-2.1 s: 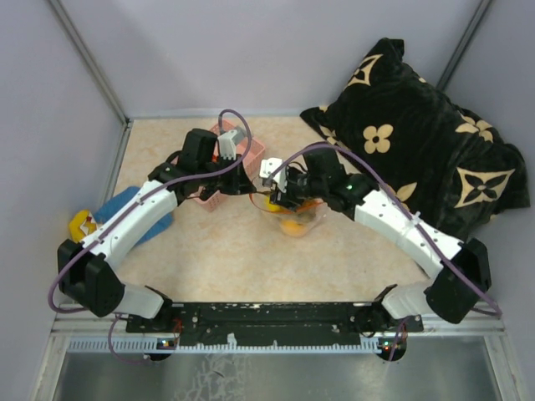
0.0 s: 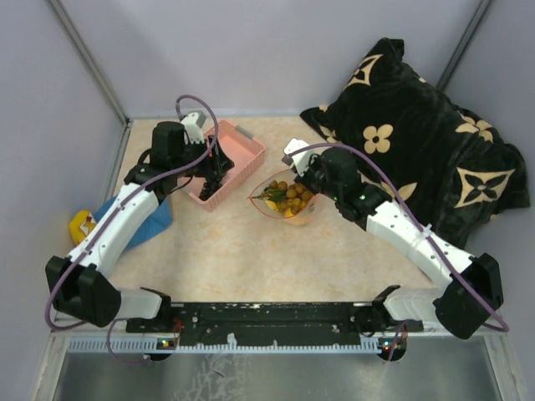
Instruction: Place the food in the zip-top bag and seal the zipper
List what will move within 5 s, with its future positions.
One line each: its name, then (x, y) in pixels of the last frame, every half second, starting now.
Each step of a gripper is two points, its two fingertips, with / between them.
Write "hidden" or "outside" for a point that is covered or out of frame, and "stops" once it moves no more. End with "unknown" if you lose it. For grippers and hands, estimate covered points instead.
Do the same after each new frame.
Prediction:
dark grape bunch: (212, 184) (212, 184) (212, 184) (213, 181) (214, 175) (220, 158) (246, 161) (266, 180) (283, 191) (278, 192) (278, 191)
robot's left gripper: (217, 164)/(233, 164) (197, 176)/(215, 172) (202, 185)/(220, 182) (214, 188)/(218, 188) (214, 174)/(215, 174) (220, 151)/(221, 151) (247, 155)/(248, 156) (261, 179)/(262, 180) (284, 192)/(284, 193) (283, 187)/(283, 187) (281, 175)/(285, 180)
robot's right gripper: (301, 170)/(301, 170) (300, 170)/(301, 170) (300, 170)/(301, 170) (300, 170)/(301, 170) (301, 170)/(301, 170) (300, 169)/(301, 168) (297, 168)/(297, 167) (294, 169)/(295, 169) (292, 171)/(292, 170) (288, 173)/(289, 173) (283, 174)/(283, 174)

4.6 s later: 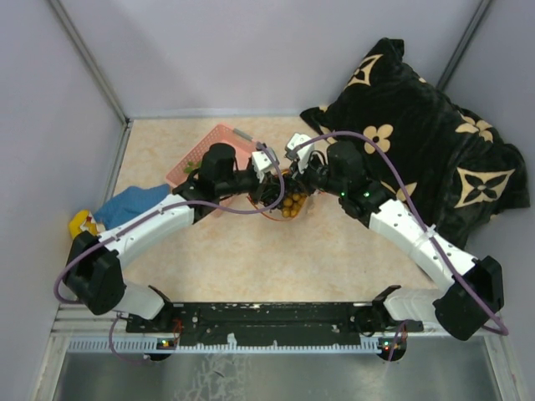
dark grape bunch: (276, 192) (279, 191) (282, 189) (278, 193) (278, 191) (280, 190) (288, 186) (289, 184) stops
yellow-orange round fruit: (290, 211) (290, 212) (289, 214) (289, 213) (289, 213) (289, 215) (287, 222) (286, 223) stops
small orange: hidden hidden (312, 205) hidden hidden (311, 201) (307, 211) stops
robot's left gripper: (283, 186)/(284, 186) (278, 171)/(284, 180) (266, 161)/(280, 177) (243, 165)/(262, 177) (241, 185)/(257, 193) (252, 196)/(253, 197) (261, 181)/(261, 181) (260, 182)/(260, 182) (252, 173)/(252, 173) (248, 171)/(252, 172) (208, 155)/(224, 154)
robot's right gripper: (286, 174)/(287, 173) (283, 174)/(283, 173) (288, 171)/(288, 170) (287, 172)/(288, 172) (287, 173)/(287, 172) (290, 172)/(290, 171) (307, 169)/(308, 169) (305, 170)/(305, 170) stops

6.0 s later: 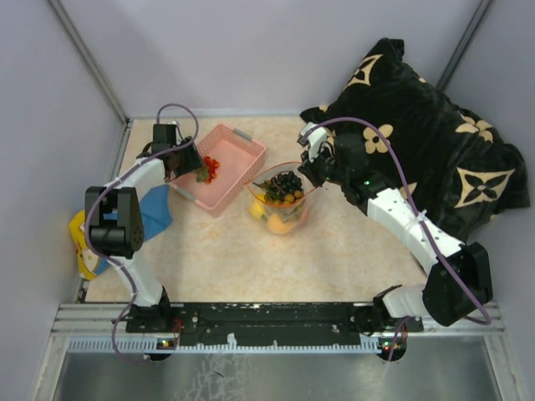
red cherry tomato sprig: (207, 170) (211, 170) (207, 165) (214, 144) (244, 144) (273, 172) (280, 194) (277, 200) (275, 206) (277, 209) (279, 211)
brown longan bunch: (282, 196) (282, 195) (282, 195) (282, 195) (282, 196) (283, 200) (284, 202) (285, 202) (287, 202) (289, 202) (292, 201)
robot's left gripper: (192, 169)/(204, 164) (201, 170)/(203, 169) (201, 162)/(201, 162) (206, 142)/(206, 142) (236, 141)/(236, 141) (263, 167)/(263, 167) (267, 184)/(267, 184) (261, 197)/(261, 197) (269, 204)/(269, 204) (256, 198)/(260, 209) (250, 175)/(262, 195)

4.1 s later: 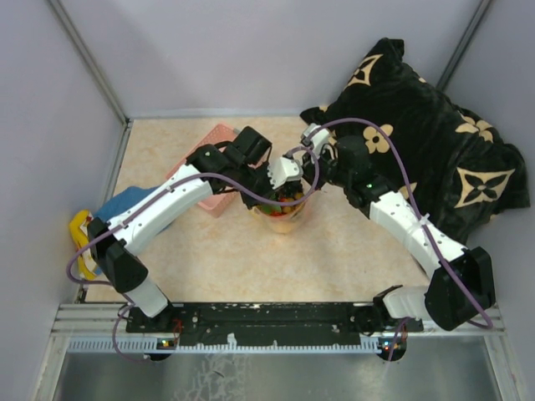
clear zip-top bag: (283, 200) (284, 199) (286, 197) (286, 197) (277, 200) (268, 204) (268, 204) (268, 204) (268, 203) (271, 207) (279, 203)
dark grape bunch: (289, 188) (290, 186) (291, 185) (290, 184) (283, 189) (277, 194) (278, 198) (278, 197) (279, 193) (281, 192) (286, 188)
red cherry tomato sprig: (275, 207) (277, 209) (279, 211) (278, 212) (263, 214) (250, 214) (251, 209) (252, 209) (252, 213) (254, 219) (261, 221)
brown longan bunch: (287, 202) (290, 201) (293, 201) (293, 201) (282, 204) (271, 209) (267, 212) (267, 210) (270, 207) (276, 210) (284, 208)
yellow-orange round fruit: (282, 223) (283, 221) (285, 218) (285, 218) (273, 226) (262, 231) (262, 228) (262, 229) (263, 230) (270, 233) (279, 235)
small orange: hidden hidden hidden hidden hidden (282, 223) (284, 222) (284, 222) (287, 225) (292, 225) (301, 228)
yellow lemon: (261, 209) (263, 206) (265, 204) hidden hidden (237, 212) hidden (240, 206) (239, 209) (246, 212) (257, 217)
robot's left gripper: (266, 204)/(267, 204) (256, 195)/(262, 208) (247, 175)/(260, 194) (263, 184)/(275, 196) (265, 189)/(265, 189) (251, 184)/(251, 184) (248, 182)/(248, 182) (249, 183)/(249, 183) (248, 182)/(248, 182) (236, 182)/(236, 182) (238, 170)/(246, 176)
robot's right gripper: (297, 170)/(297, 170) (297, 168)/(298, 167) (297, 167)/(298, 167) (298, 167)/(299, 166) (307, 167)/(311, 164) (324, 174)/(333, 163) (316, 223)/(325, 208) (305, 221)/(312, 208) (305, 210)/(306, 209) (314, 201)/(314, 200) (311, 195)/(311, 195)

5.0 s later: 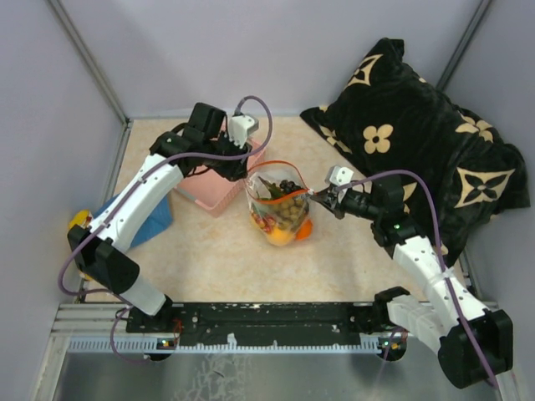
robot's left gripper: (239, 168)/(247, 175) (285, 165)/(291, 180) (304, 181)/(307, 195) (307, 191)/(308, 195) (306, 197)/(306, 197) (305, 192)/(305, 192) (307, 192)/(307, 192) (305, 191)/(305, 191) (305, 188)/(306, 192) (304, 195)/(304, 195) (305, 194)/(305, 194)

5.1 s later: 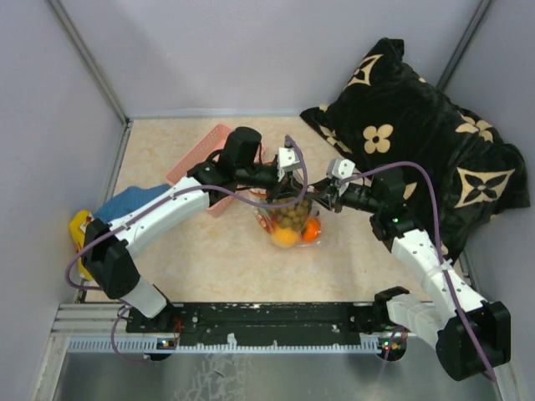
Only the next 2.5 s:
robot's left gripper: (305, 195)/(305, 195) (304, 194)/(304, 194) (303, 194)/(303, 195) (305, 179)/(306, 199) (314, 188)/(314, 192) (310, 190)/(310, 190)

